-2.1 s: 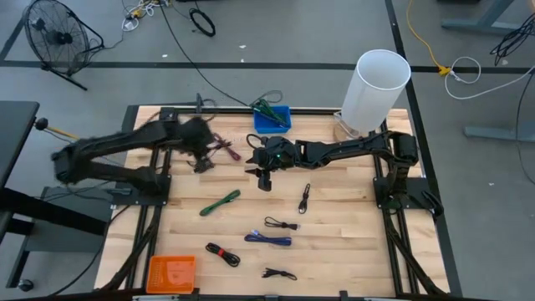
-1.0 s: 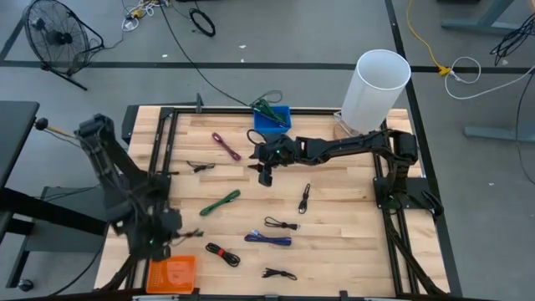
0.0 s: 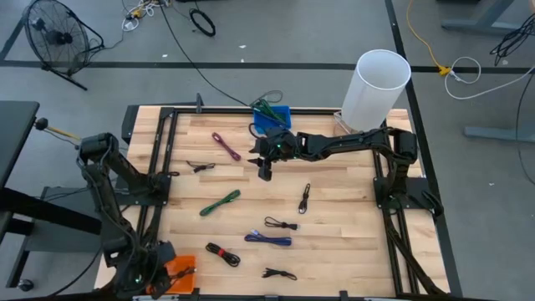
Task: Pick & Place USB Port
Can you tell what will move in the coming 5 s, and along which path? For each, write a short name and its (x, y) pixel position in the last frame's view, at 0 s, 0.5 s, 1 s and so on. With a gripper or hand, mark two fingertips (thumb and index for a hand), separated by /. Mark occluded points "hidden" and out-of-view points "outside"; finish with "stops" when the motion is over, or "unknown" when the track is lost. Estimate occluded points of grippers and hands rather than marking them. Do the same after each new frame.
thin black looped cable: (179, 275) (179, 273) (176, 270) (171, 269) stops
robot's left gripper: (165, 283)/(166, 283) (160, 282)/(160, 283) (160, 276)/(160, 277) (157, 274)/(157, 274) (159, 271)/(160, 275) (168, 267)/(169, 272) (181, 241)/(182, 247) (183, 179)/(186, 183) (191, 165)/(194, 169) (203, 158)/(205, 163) (202, 159)/(206, 168)
robot's right gripper: (249, 161)/(250, 153) (250, 162)/(251, 154) (250, 162)/(252, 154) (251, 163)/(252, 155) (251, 163)/(253, 155) (251, 163)/(253, 155) (251, 163)/(253, 155) (251, 163)/(253, 155) (250, 163)/(252, 155) (250, 167)/(251, 159) (250, 172)/(251, 164)

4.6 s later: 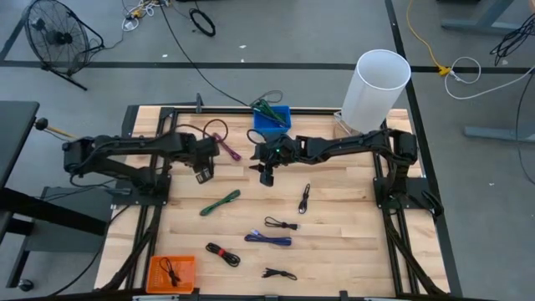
small black cable: (201, 166) (201, 166) (201, 168) (198, 172) hidden hidden (170, 268) (174, 272) (180, 275) (185, 276) (186, 277)
robot's left gripper: (203, 159)/(205, 164) (202, 158)/(205, 169) (202, 161)/(204, 168) (199, 169)/(199, 170) (192, 194)/(192, 195) (167, 239)/(167, 240) (166, 272)/(166, 273) (170, 276)/(171, 278) (168, 274)/(170, 279) (184, 254)/(186, 260) (204, 217)/(206, 223)

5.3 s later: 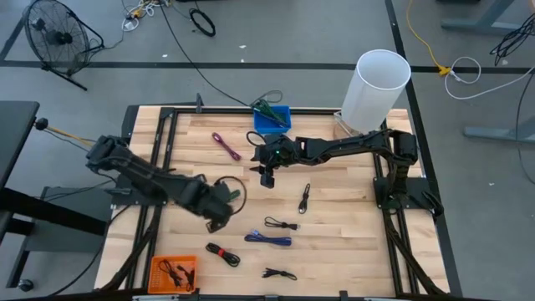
green cable: (220, 202) (220, 202) (220, 202) (220, 204) (221, 200) (223, 174) (222, 157) (222, 156) (224, 153) (225, 153) (234, 142)
robot's left gripper: (214, 202)/(216, 208) (207, 203)/(209, 208) (215, 204)/(217, 210) (220, 203)/(223, 210) (222, 204)/(222, 205) (221, 175)/(221, 176) (222, 161)/(223, 162) (222, 162)/(223, 163) (223, 163)/(223, 164) (225, 165)/(225, 166) (224, 160)/(226, 168)
robot's right gripper: (251, 169)/(252, 161) (251, 174)/(252, 165) (251, 173)/(252, 165) (251, 173)/(252, 165) (251, 173)/(252, 165) (250, 173)/(251, 165) (231, 172)/(229, 162) (233, 163)/(231, 152) (231, 155)/(230, 145) (218, 158)/(219, 150) (220, 150)/(220, 150)

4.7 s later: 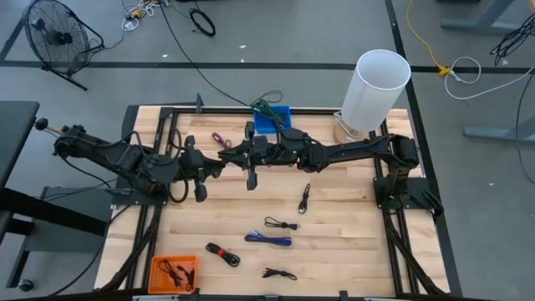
green cable: (225, 153) (240, 134) (256, 115) (262, 107) (263, 108) stops
robot's left gripper: (225, 164)/(225, 166) (222, 158)/(224, 168) (221, 173)/(222, 183) (228, 185)/(229, 194) (232, 187)/(233, 196) (232, 186)/(233, 195) (232, 186)/(233, 195) (232, 186)/(233, 195) (232, 185)/(233, 195) (229, 173)/(231, 182) (220, 146)/(222, 154)
robot's right gripper: (219, 155)/(219, 154) (223, 141)/(223, 141) (245, 108)/(245, 108) (263, 99)/(263, 99) (268, 98)/(268, 98) (268, 99)/(268, 99) (268, 101)/(272, 97) (262, 99)/(268, 93) (258, 105)/(263, 99) (246, 136)/(249, 129) (240, 160)/(242, 151)

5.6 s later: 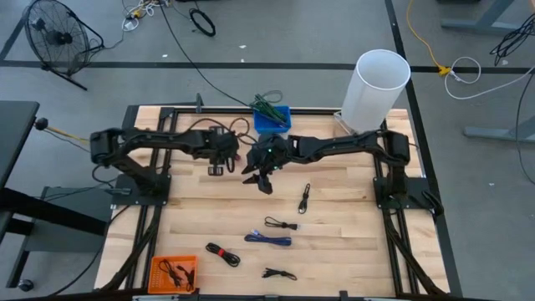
maroon cable: (227, 146) (227, 146) hidden hidden (210, 146) (220, 153) (226, 155) (230, 149) (240, 135) (266, 99) (274, 100)
robot's left gripper: (223, 148)/(223, 155) (226, 145)/(225, 152) (229, 149)/(229, 150) (225, 141)/(226, 142) (210, 150)/(210, 151) (222, 157)/(222, 158) (228, 158)/(228, 159) stops
robot's right gripper: (244, 183)/(243, 174) (245, 187)/(244, 178) (244, 187)/(244, 178) (245, 183)/(245, 174) (240, 181)/(240, 172) (229, 161)/(228, 150) (232, 153)/(231, 141) (231, 147)/(231, 146) (243, 122)/(243, 122) (268, 88)/(268, 88) (275, 90)/(275, 90)

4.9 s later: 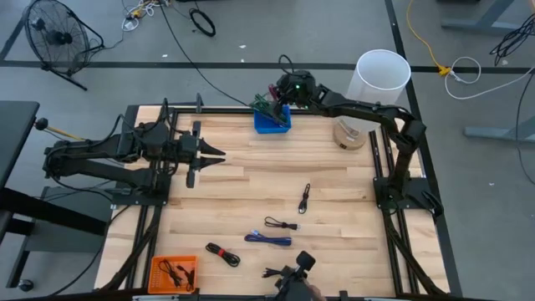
human hand: (301, 296)/(309, 285) (297, 293)/(305, 279) (293, 293)/(302, 279) (292, 293)/(301, 279) (289, 296)/(297, 286) (286, 299)/(293, 292) outside outside outside outside outside
robot's left gripper: (226, 155)/(226, 160) (226, 155)/(226, 160) (226, 155)/(225, 161) (226, 155)/(225, 161) (226, 155)/(225, 161) (226, 155)/(225, 161) (221, 170)/(220, 175) (220, 211)/(219, 216) (220, 246)/(219, 250) (222, 249)/(220, 254) (224, 246)/(222, 254)
robot's right gripper: (274, 90)/(274, 90) (274, 98)/(274, 98) (271, 105)/(272, 103) (268, 107)/(273, 101) (263, 106)/(267, 101) (260, 117)/(264, 111) (251, 162)/(252, 155) (252, 196)/(250, 188) (257, 214)/(255, 205) stops

